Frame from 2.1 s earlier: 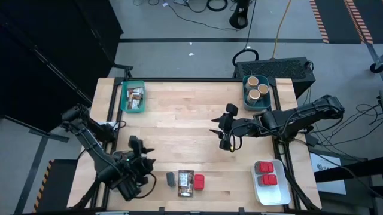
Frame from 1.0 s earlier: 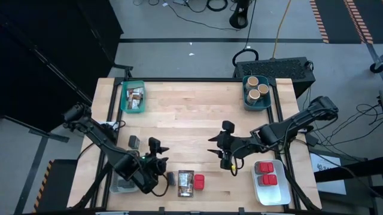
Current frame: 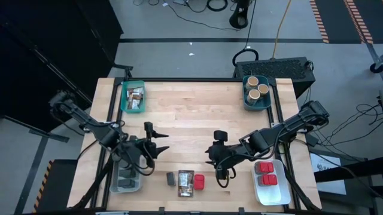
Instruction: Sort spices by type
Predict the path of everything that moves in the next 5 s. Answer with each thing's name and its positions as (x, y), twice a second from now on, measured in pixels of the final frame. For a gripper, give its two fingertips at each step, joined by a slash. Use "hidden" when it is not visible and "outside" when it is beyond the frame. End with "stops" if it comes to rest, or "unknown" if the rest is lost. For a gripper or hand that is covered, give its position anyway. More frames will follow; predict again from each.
robot's left gripper: (169, 137)/(169, 147) (177, 149)/(176, 159) (184, 168)/(184, 169) (187, 176)/(187, 176) (188, 172)/(188, 172) (185, 177)/(185, 177) (192, 180)/(192, 180) (198, 176)/(198, 176) (192, 176)/(192, 176) (195, 177)/(195, 177) (199, 175)/(199, 175)
robot's right gripper: (206, 161)/(205, 153) (212, 176)/(211, 170) (213, 178)/(213, 178) (213, 176)/(213, 176) (213, 178)/(213, 178) (216, 175)/(216, 175) (215, 175)/(215, 175) (216, 175)/(216, 175) (216, 174)/(216, 174) (216, 181)/(215, 174) (221, 189)/(218, 175)

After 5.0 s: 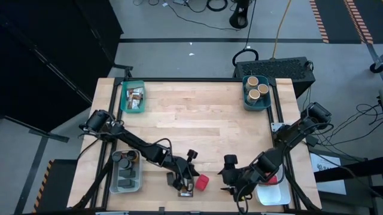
red-lidded spice container: (202, 182) (206, 186) (206, 186) (206, 186) (206, 186) (205, 187) (205, 188) (206, 188) (221, 190) (249, 193) (269, 191)
robot's left gripper: (199, 175)/(199, 175) (206, 179)/(206, 179) (200, 181)/(200, 181) (195, 178)/(195, 178) (190, 174)/(190, 174) (190, 174)/(190, 174) (191, 171)/(191, 172) (192, 166)/(191, 175) (190, 168)/(190, 171) (190, 167)/(190, 167) (192, 162)/(192, 162)
robot's right gripper: (221, 189)/(218, 175) (219, 190)/(217, 177) (212, 192)/(209, 176) (207, 194)/(203, 178) (208, 195)/(204, 179) (207, 194)/(203, 179) (206, 191)/(204, 183) (207, 191)/(204, 183) (216, 194)/(213, 185) (252, 196)/(247, 186) (270, 196)/(268, 186)

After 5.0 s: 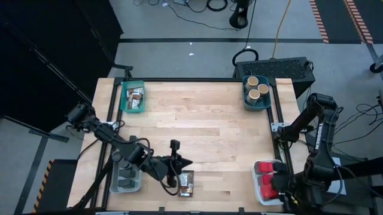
robot's right gripper: (270, 196)/(268, 186) (275, 196)/(274, 187) (269, 195)/(269, 186) (269, 197)/(269, 187) (272, 199)/(273, 189) (273, 200)/(274, 189) (273, 202)/(273, 192) (272, 199)/(273, 186) (280, 202)/(281, 189) (265, 203)/(267, 193) (257, 194)/(261, 190)

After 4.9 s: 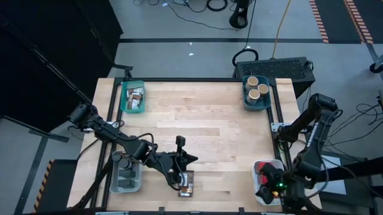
robot's left gripper: (198, 158)/(198, 159) (197, 158)/(197, 159) (197, 158)/(197, 159) (197, 158)/(197, 159) (197, 158)/(197, 159) (197, 158)/(197, 159) (197, 158)/(197, 159) (197, 158)/(197, 159) (197, 159)/(197, 159) (196, 162)/(196, 162) (190, 166)/(190, 166)
robot's right gripper: (257, 194)/(262, 188) (272, 185)/(272, 185) (270, 178)/(270, 178) (268, 183)/(268, 183) (270, 182)/(270, 182) (271, 167)/(271, 167) (268, 166)/(268, 166) (267, 168)/(267, 168) (266, 170)/(266, 170) (267, 171)/(267, 171) (259, 168)/(259, 168)

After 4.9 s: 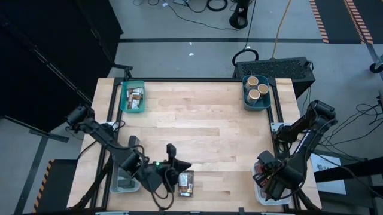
robot's left gripper: (192, 164)/(192, 164) (181, 172)/(181, 172) (173, 181)/(173, 181) (173, 181)/(173, 181) (175, 179)/(175, 179) (171, 168)/(171, 168) stops
robot's right gripper: (267, 168)/(267, 168) (235, 173)/(235, 173) (232, 172)/(232, 172) (226, 174)/(226, 174) (206, 179)/(206, 179) (195, 179)/(195, 179) (194, 177)/(194, 177) (194, 176)/(194, 176) (193, 177)/(193, 177) (192, 179)/(192, 176) (186, 178)/(189, 168)

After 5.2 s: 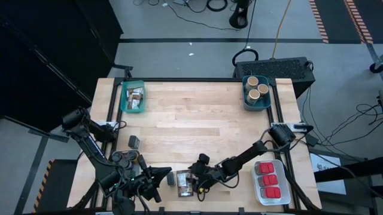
brown and orange spice packet: (185, 183) (183, 181) (191, 165) (195, 142) (203, 129) (200, 138) (202, 152) (203, 155) (203, 155) (202, 153) (200, 150)
robot's left gripper: (171, 169)/(172, 169) (172, 168)/(172, 168) (174, 170)/(175, 170) (185, 153)/(185, 156) (187, 133)/(188, 141) (185, 136)/(187, 145) (192, 136)/(193, 145) (191, 140)/(192, 149) stops
robot's right gripper: (187, 177)/(189, 168) (189, 173)/(189, 171) (193, 162)/(193, 162) (201, 137)/(201, 137) (208, 126)/(208, 126) (207, 133)/(207, 133) (207, 135)/(207, 135) (207, 145)/(207, 145) (206, 150)/(209, 145) (204, 151)/(206, 146) (203, 146)/(203, 145)

